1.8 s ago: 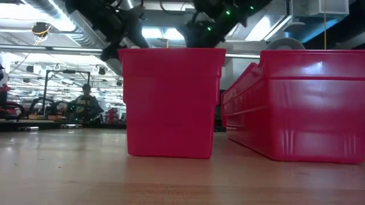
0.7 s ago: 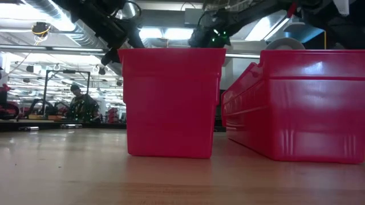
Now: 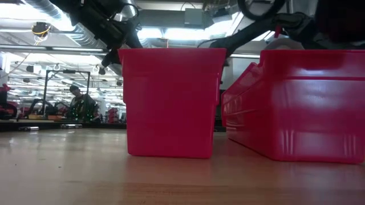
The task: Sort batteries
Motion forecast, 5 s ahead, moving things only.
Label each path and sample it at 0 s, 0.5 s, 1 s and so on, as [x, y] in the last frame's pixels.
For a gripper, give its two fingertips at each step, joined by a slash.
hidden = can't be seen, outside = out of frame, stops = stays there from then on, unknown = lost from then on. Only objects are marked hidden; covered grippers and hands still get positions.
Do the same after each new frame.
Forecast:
robot's left gripper: [139, 68]/[147, 58] [138, 69]/[146, 60] [137, 70]/[146, 60] [137, 70]/[146, 60] [137, 70]/[146, 60] [135, 72]/[144, 63] [135, 72]/[144, 63] [135, 72]/[143, 63] [135, 72]/[143, 63] [132, 74]/[140, 66] [154, 82]/[159, 72]
robot's right gripper: [205, 117]/[205, 117] [206, 121]/[211, 121] [208, 122]/[214, 121] [210, 122]/[216, 120] [208, 128]/[215, 126] [208, 129]/[214, 128] [208, 131]/[214, 131] [210, 131]/[210, 131] [208, 128]/[208, 128] [201, 118]/[201, 118] [193, 61]/[193, 61]

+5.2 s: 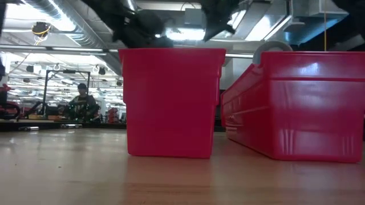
robot's left gripper: [170, 87]/[173, 81] [169, 123]/[162, 123] [176, 131]/[168, 133] [161, 143]/[161, 143] [156, 124]/[156, 124] [158, 96]/[158, 96] [206, 44]/[206, 44] [235, 52]/[235, 51] [244, 63]/[244, 60] [239, 66]/[239, 52] [176, 73]/[179, 65]
robot's right gripper: [204, 43]/[204, 43] [233, 32]/[233, 32] [237, 37]/[237, 37] [236, 33]/[236, 33] [240, 25]/[240, 25] [240, 24]/[241, 24] [235, 22]/[235, 23] [233, 21]/[234, 22] [234, 22]/[234, 22] [234, 21]/[234, 22] [229, 18]/[229, 19]

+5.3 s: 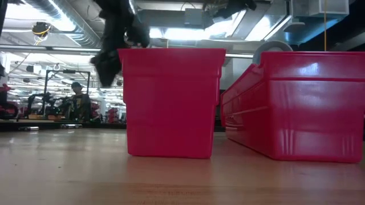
black and silver battery: [30, 129] [30, 129] [30, 129] [30, 129] [30, 129] [30, 129] [30, 129] [28, 128] [41, 120] hidden hidden
robot's left gripper: [106, 88]/[111, 88] [63, 104]/[61, 104] [42, 114]/[30, 117] [39, 121]/[23, 124] [34, 127]/[17, 129] [36, 128]/[19, 130] [36, 129]/[22, 130] [32, 128]/[21, 129] [44, 119]/[35, 120] [96, 108]/[95, 105] [156, 73]/[152, 68]
robot's right gripper: [224, 19]/[224, 19] [216, 18]/[216, 18] stops

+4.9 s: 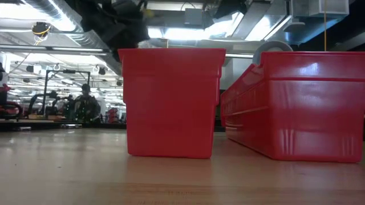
black and silver battery: hidden hidden hidden [225, 60] [226, 73] hidden hidden hidden hidden hidden hidden
black and silver battery: [23, 129] [23, 129] [23, 129] [23, 129] [23, 129] [23, 129] [23, 129] [23, 129] [23, 129] [23, 129] [71, 128]
robot's left gripper: [148, 79]/[145, 74] [176, 62]/[174, 55] [197, 60]/[199, 52] [232, 69]/[237, 60] [231, 75]/[235, 67] [230, 69]/[232, 59] [127, 87]/[120, 83] [49, 111]/[33, 108] [32, 124]/[10, 124] [29, 128]/[8, 129] [26, 128]/[6, 129]
robot's right gripper: [216, 18]/[216, 19] [218, 20]/[218, 20] [219, 21]/[220, 21] [227, 29]/[227, 29] stops

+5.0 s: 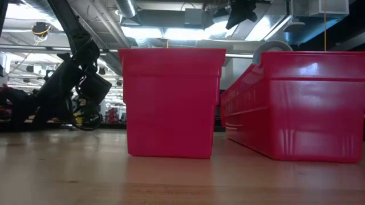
black and silver battery: [71, 128] [76, 128] [75, 128] [75, 128] [76, 128] [77, 128] [78, 128] [86, 124] hidden hidden hidden
robot's left gripper: [26, 128]/[6, 129] [51, 119]/[38, 119] [67, 117]/[73, 118] [77, 120]/[88, 122] [73, 124]/[82, 125] [77, 128]/[84, 129] [82, 130]/[84, 131] [86, 127]/[87, 127] [128, 93]/[129, 92] [187, 48]/[188, 46] [242, 65]/[242, 63]

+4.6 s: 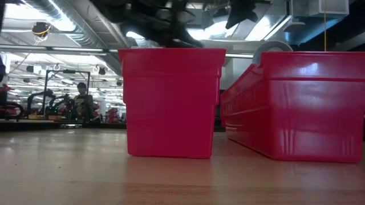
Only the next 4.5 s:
robot's left gripper: [199, 49]/[200, 47] [248, 68]/[249, 66] [260, 78]/[261, 76] [251, 87]/[255, 78] [213, 89]/[220, 84] [187, 105]/[192, 103] [191, 113]/[199, 113] [187, 123]/[194, 123] [190, 124]/[197, 123] [188, 129]/[195, 126]
robot's right gripper: [227, 29]/[227, 29] [231, 32]/[232, 32] stops

